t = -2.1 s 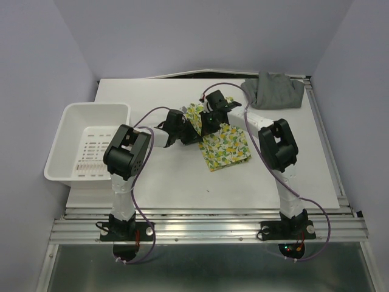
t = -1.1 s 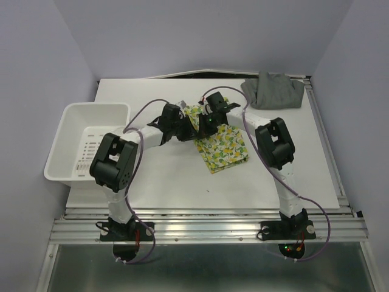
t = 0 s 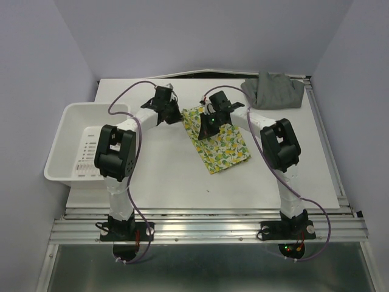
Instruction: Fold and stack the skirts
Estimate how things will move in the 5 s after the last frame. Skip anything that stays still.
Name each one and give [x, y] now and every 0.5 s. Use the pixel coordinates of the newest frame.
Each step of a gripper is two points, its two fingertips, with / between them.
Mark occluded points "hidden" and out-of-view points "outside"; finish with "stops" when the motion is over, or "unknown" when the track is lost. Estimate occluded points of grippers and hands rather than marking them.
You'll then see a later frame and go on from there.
robot's left gripper: [184, 120]/[184, 120] [189, 130]/[189, 130] [189, 130]/[189, 130] [186, 126]/[186, 126] [189, 124]/[189, 124] [185, 127]/[185, 127] [186, 125]/[186, 125] [191, 119]/[192, 119] [199, 117]/[199, 117] [184, 100]/[191, 103] [210, 158]/[212, 168]
robot's right gripper: [199, 139]/[199, 139] [198, 138]/[198, 138] [197, 139]/[197, 139] [195, 143]/[195, 143] [195, 143]/[195, 143] [192, 140]/[201, 139] [221, 150]/[224, 152] [220, 160]/[222, 163] [219, 158]/[222, 161] [218, 139]/[222, 142] [224, 157]/[228, 158]

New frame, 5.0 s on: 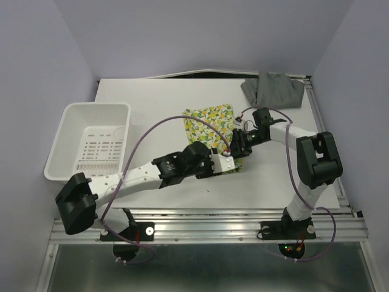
lemon-print skirt: [213, 141] [213, 141] [213, 140] [214, 146] [224, 160] [227, 164] [225, 162] stops
robot's left gripper: [210, 158]/[212, 168] [216, 174]/[217, 183] [219, 167]/[219, 173] [217, 175]/[217, 175] [226, 182]/[226, 182] [226, 154]/[226, 154] [228, 142]/[228, 142] [224, 144]/[224, 144] [222, 140]/[224, 148] [214, 116]/[221, 130] [209, 152]/[210, 152]
robot's right gripper: [224, 157]/[228, 158] [226, 166]/[230, 167] [226, 166]/[230, 168] [224, 148]/[229, 150] [224, 120]/[230, 120] [220, 139]/[223, 139] [217, 143]/[220, 143] [217, 143]/[220, 144] [214, 133]/[222, 133] [230, 108]/[240, 107] [238, 156]/[243, 150]

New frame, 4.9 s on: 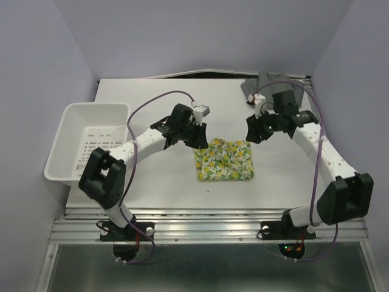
robot's left gripper: [206, 146]/[208, 147] [214, 158]/[214, 158] [212, 160]/[213, 160] [211, 158]/[211, 158] [210, 157]/[210, 157] [208, 151]/[209, 151] [209, 142]/[212, 142] [204, 137]/[210, 139] [213, 127]/[224, 139] [216, 120]/[225, 135] [235, 152]/[239, 170]
robot's right gripper: [246, 139]/[252, 134] [228, 163]/[232, 156] [229, 165]/[233, 158] [240, 156]/[240, 156] [253, 148]/[256, 145] [242, 131]/[247, 127] [236, 153]/[240, 152] [238, 136]/[250, 136] [247, 152]/[259, 157] [247, 154]/[247, 154] [245, 152]/[245, 152]

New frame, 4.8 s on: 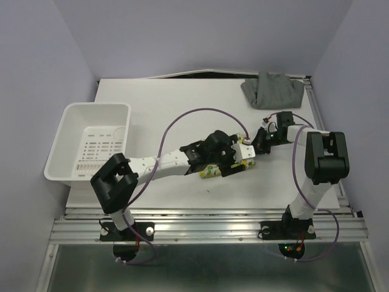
lemon-print skirt: [226, 156] [224, 153] [222, 149] [216, 141] [212, 138] [211, 137] [212, 133] [226, 111] [233, 90] [248, 72] [266, 71]
robot's left gripper: [233, 149]/[237, 168] [230, 162]/[233, 175] [231, 168]/[231, 168] [218, 147]/[218, 147] [219, 149]/[219, 149] [218, 147]/[218, 147] [218, 147]/[218, 147] [214, 134]/[224, 151] [205, 142]/[215, 157] [206, 143]/[216, 158] [206, 145]/[216, 160]
robot's right gripper: [245, 152]/[245, 152] [245, 152]/[245, 152] [239, 145]/[249, 155] [239, 146]/[248, 157] [231, 139]/[237, 153] [226, 134]/[230, 146] [226, 139]/[227, 142] [231, 110]/[232, 111] [238, 86]/[239, 85] [251, 69]/[252, 68] [272, 68]/[273, 68]

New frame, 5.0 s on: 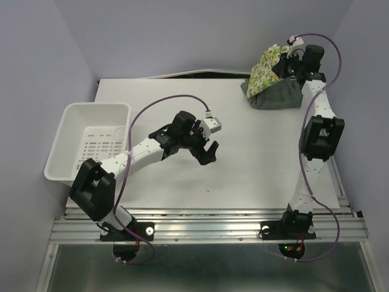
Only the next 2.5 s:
lemon-print skirt: [266, 71] [265, 83] [267, 86] [270, 87] stops
robot's left gripper: [206, 145]/[216, 160] [206, 146]/[216, 161] [205, 148]/[215, 162] [192, 126]/[205, 139] [175, 100]/[192, 111] [145, 100]/[165, 107]
robot's right gripper: [272, 68]/[273, 68] [275, 84]/[277, 84] [277, 89]/[290, 85] [281, 78]/[298, 76] [281, 63]/[298, 63] [269, 123]/[285, 123]

